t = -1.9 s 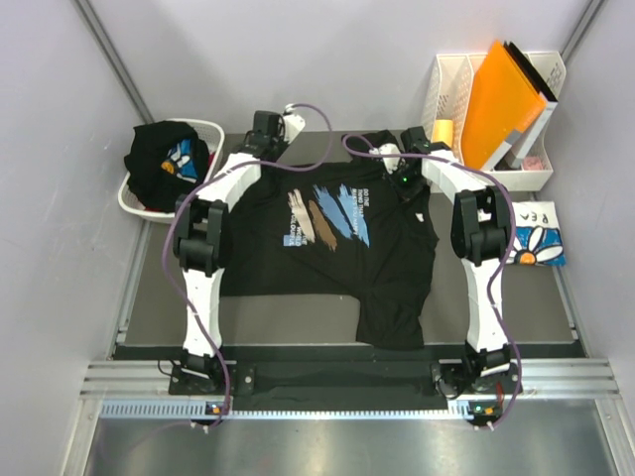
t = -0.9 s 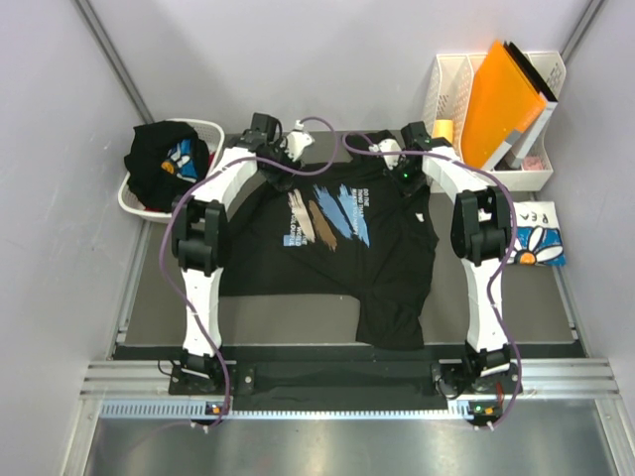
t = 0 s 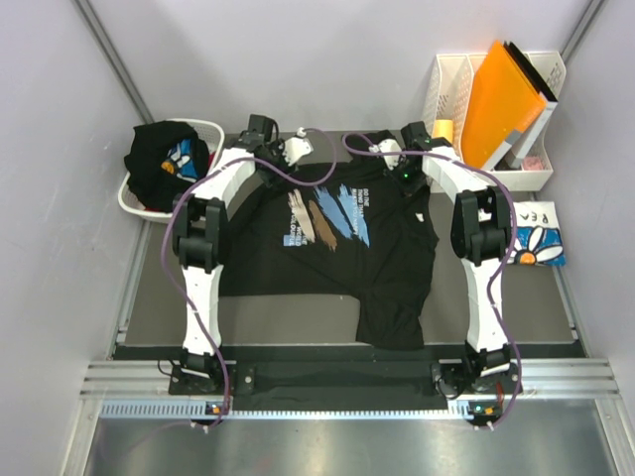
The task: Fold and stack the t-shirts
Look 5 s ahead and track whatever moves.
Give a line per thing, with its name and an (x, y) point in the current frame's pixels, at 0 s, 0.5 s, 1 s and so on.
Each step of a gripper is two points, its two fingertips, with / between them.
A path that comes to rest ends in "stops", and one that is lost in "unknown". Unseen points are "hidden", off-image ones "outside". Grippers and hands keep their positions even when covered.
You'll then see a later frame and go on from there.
robot's left gripper: (273, 169)/(279, 182) (274, 170)/(278, 184) (273, 179)/(275, 191) (273, 183)/(276, 195) (275, 190)/(275, 190) (268, 179)/(268, 179) (252, 146)/(252, 146) (238, 153)/(238, 153) (229, 148)/(229, 148) (220, 147)/(220, 148) (210, 137)/(217, 158)
robot's right gripper: (404, 197)/(404, 197) (404, 195)/(404, 195) (403, 196)/(404, 196) (403, 196)/(404, 196) (403, 196)/(403, 196) (403, 196)/(403, 196) (403, 196)/(403, 196) (405, 206)/(405, 206) (405, 209)/(405, 209) stops

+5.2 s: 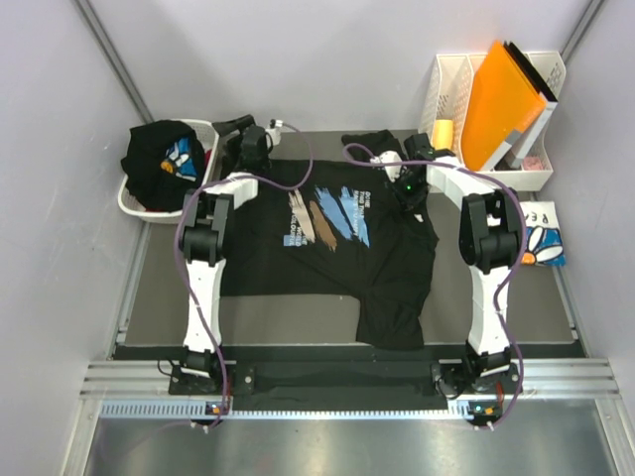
robot's left gripper: (215, 125)/(224, 145) (240, 150)/(240, 150) (231, 164)/(231, 164) (242, 184)/(242, 184) (242, 182)/(242, 182) (237, 174)/(237, 174) (229, 173)/(229, 173) (233, 184)/(233, 184) (222, 182)/(222, 182) (224, 178)/(224, 178) (218, 166)/(218, 166)
robot's right gripper: (402, 210)/(403, 209) (400, 197)/(400, 197) (400, 197)/(400, 197) (400, 198)/(400, 198) (401, 197)/(401, 197) (399, 196)/(399, 196) (400, 196)/(400, 196) (401, 193)/(401, 193) (401, 194)/(401, 194) (401, 195)/(401, 195) (401, 203)/(401, 202)

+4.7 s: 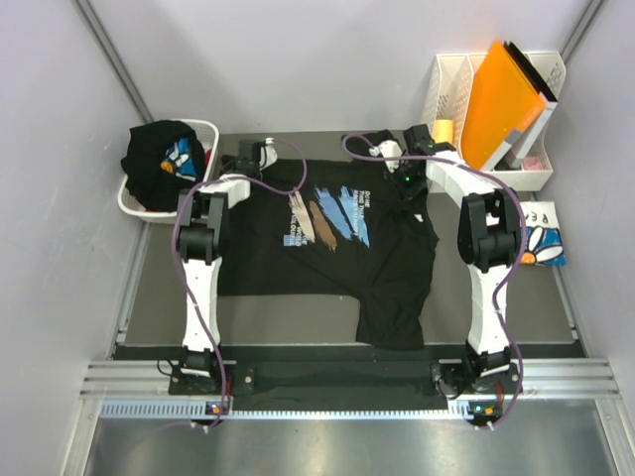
robot's left gripper: (224, 171)/(224, 171) (219, 159)/(220, 161) (236, 152)/(236, 152) (242, 170)/(242, 170) (242, 169)/(242, 169) (242, 163)/(242, 163) (254, 163)/(254, 163) (270, 177)/(270, 177) (265, 176)/(265, 176) (263, 171)/(263, 171) (257, 164)/(257, 164)
robot's right gripper: (401, 199)/(401, 199) (402, 206)/(402, 206) (404, 186)/(404, 186) (404, 176)/(404, 175) (404, 181)/(404, 181) (406, 173)/(406, 172) (406, 171)/(406, 171) (406, 172)/(406, 172) (405, 172)/(405, 172) (407, 165)/(407, 165) (411, 157)/(411, 157)

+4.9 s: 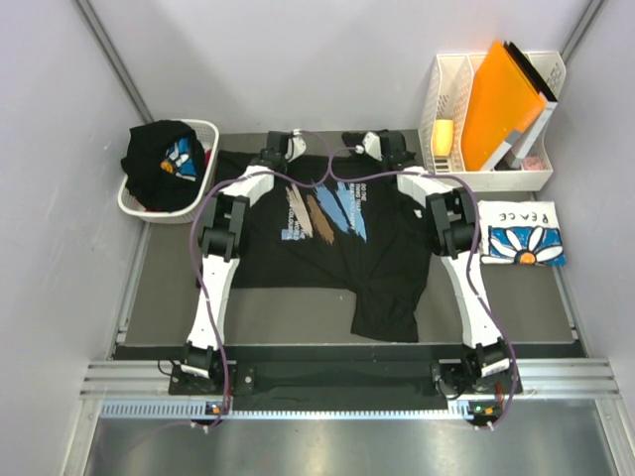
robot's left gripper: (257, 164)/(257, 164) (249, 169)/(253, 173) (227, 148)/(241, 163) (219, 220)/(224, 236) (229, 247)/(229, 247) (228, 241)/(228, 241) (217, 241)/(217, 241) (214, 259)/(214, 259) (214, 253)/(214, 253) (212, 252)/(212, 252) (209, 251)/(209, 251)
robot's right gripper: (410, 158)/(410, 158) (410, 170)/(421, 156) (407, 176)/(428, 153) (422, 275)/(424, 253) (418, 264)/(418, 264) (419, 261)/(419, 261) (418, 258)/(418, 257) (412, 249)/(412, 249) (410, 247)/(410, 247) (407, 242)/(407, 242) (406, 243)/(406, 243)

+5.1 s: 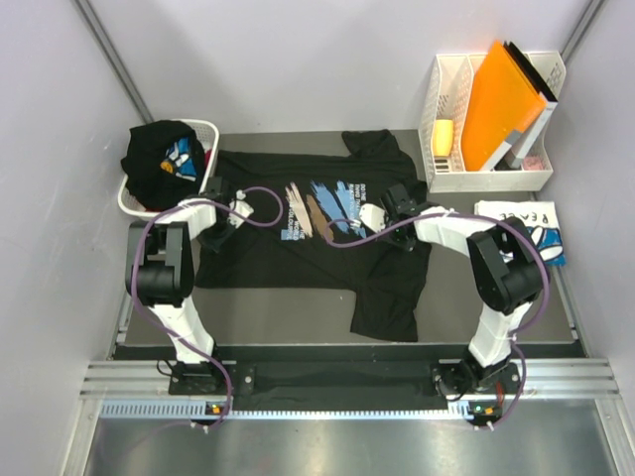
robot's left gripper: (207, 250)/(207, 250) (199, 249)/(199, 249) (205, 236)/(205, 236) (211, 255)/(211, 255) (207, 260)/(207, 260) (209, 262)/(209, 262) (196, 257)/(196, 257) (205, 247)/(205, 247) (205, 254)/(205, 254) (207, 267)/(207, 267) (213, 276)/(213, 276)
robot's right gripper: (406, 241)/(406, 241) (409, 239)/(409, 238) (409, 238)/(409, 238) (409, 239)/(409, 239) (410, 240)/(410, 239) (410, 240)/(410, 240) (411, 241)/(411, 241) (410, 248)/(413, 239) (408, 260)/(412, 239) (412, 282)/(412, 282) (401, 279)/(401, 279)

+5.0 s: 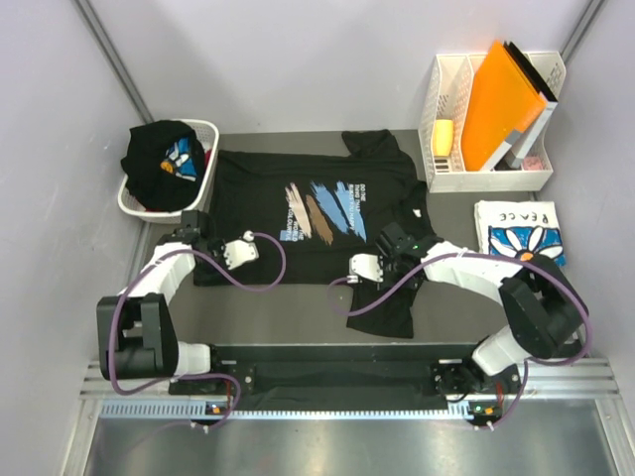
robot's left gripper: (213, 275)/(213, 275) (213, 282)/(213, 282) (212, 284)/(212, 284) (208, 296)/(208, 296) (203, 273)/(203, 273) (199, 277)/(201, 290) (203, 264)/(205, 278) (202, 244)/(204, 257) (200, 239)/(202, 253) (199, 240)/(202, 254) (201, 251)/(202, 264)
robot's right gripper: (402, 279)/(402, 279) (400, 281)/(400, 281) (405, 290)/(405, 290) (410, 296)/(410, 296) (410, 288)/(411, 267) (426, 322)/(418, 296) (421, 339)/(408, 314) (414, 353)/(401, 333) (406, 345)/(398, 332) (402, 340)/(402, 340) (403, 326)/(403, 326)

